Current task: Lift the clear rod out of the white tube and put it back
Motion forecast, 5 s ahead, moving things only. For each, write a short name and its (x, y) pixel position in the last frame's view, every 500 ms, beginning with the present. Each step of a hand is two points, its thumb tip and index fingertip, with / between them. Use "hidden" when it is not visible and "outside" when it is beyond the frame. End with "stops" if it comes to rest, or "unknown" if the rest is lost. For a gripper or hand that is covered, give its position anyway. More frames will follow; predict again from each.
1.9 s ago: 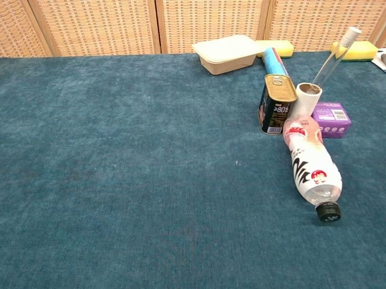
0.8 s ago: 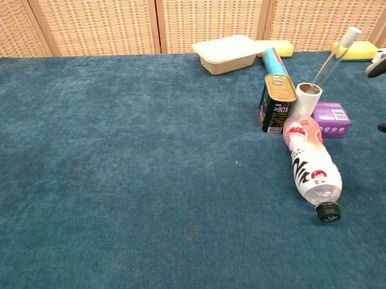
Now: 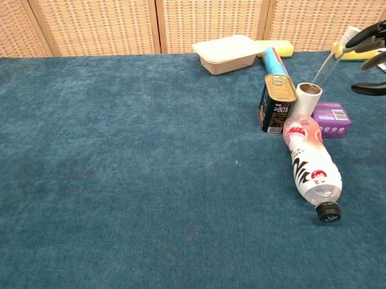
clear rod with white cap: (327, 69) (321, 67) (319, 67) (319, 67) (315, 66) (316, 66) (319, 67) (321, 67) (324, 68) (325, 72) (320, 77)
right robot hand: (352, 88)/(346, 46) (355, 72)/(349, 33) (350, 69)/(345, 31) (348, 66)/(345, 30) (338, 73)/(333, 38) (326, 79)/(321, 44) (321, 79)/(318, 48) (324, 77)/(323, 51) (324, 76)/(326, 54) (320, 77)/(327, 58) (311, 84)/(319, 66)

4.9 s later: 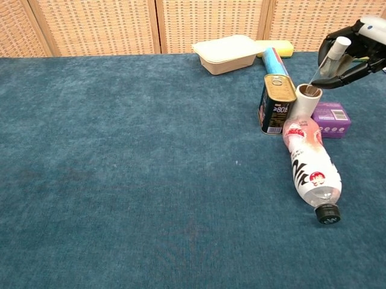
clear rod with white cap: (321, 76) (317, 81) (316, 74) (314, 68) (314, 61) (314, 47) (311, 38) (304, 33) (303, 37) (315, 32) (346, 13)
right robot hand: (312, 84)/(320, 65) (305, 87)/(315, 69) (303, 78)/(314, 61) (301, 71)/(313, 55) (298, 64)/(312, 46) (293, 50)/(310, 32) (287, 39)/(306, 19) (282, 20)/(303, 0) (282, 21)/(304, 0) (294, 14)/(317, 0) outside

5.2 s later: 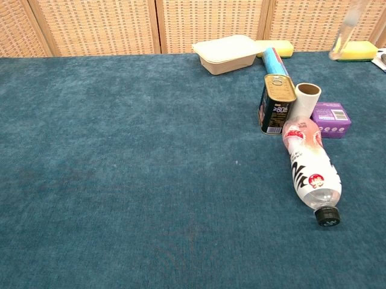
clear rod with white cap: (359, 6) (365, 2) (376, 21) (379, 17) (382, 12) (356, 28) (328, 37) (310, 33) (306, 32) (315, 28) (324, 29)
right robot hand: outside outside (358, 0)/(380, 0) outside outside (313, 13)/(335, 0) (301, 13)/(323, 0) (283, 12)/(304, 0) (281, 13)/(301, 0) (291, 10)/(310, 0) (299, 12)/(318, 0)

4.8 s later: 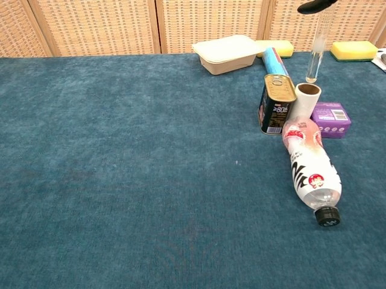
clear rod with white cap: (323, 28) (326, 32) (327, 36) (324, 43) (315, 51) (305, 61) (301, 67) (305, 66) (309, 67) (311, 70) (308, 72)
right robot hand: (298, 10)/(317, 0) (301, 16)/(320, 0) (303, 23)/(322, 3) (299, 36)/(320, 17) (289, 55)/(308, 37) (279, 64)/(297, 48) (276, 69)/(293, 52) (280, 68)/(298, 51) (286, 70)/(303, 52) (289, 74)/(306, 56) (289, 75)/(302, 59)

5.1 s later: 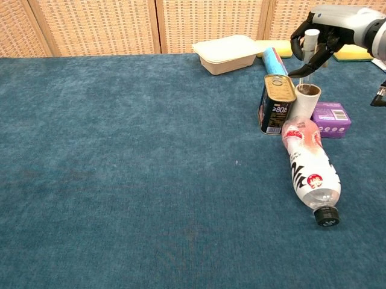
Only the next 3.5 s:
right robot hand: (289, 75)/(301, 59) (292, 69)/(293, 53) (295, 72)/(292, 54) (296, 76)/(289, 55) (308, 60)/(300, 35) (347, 40)/(335, 10) outside outside

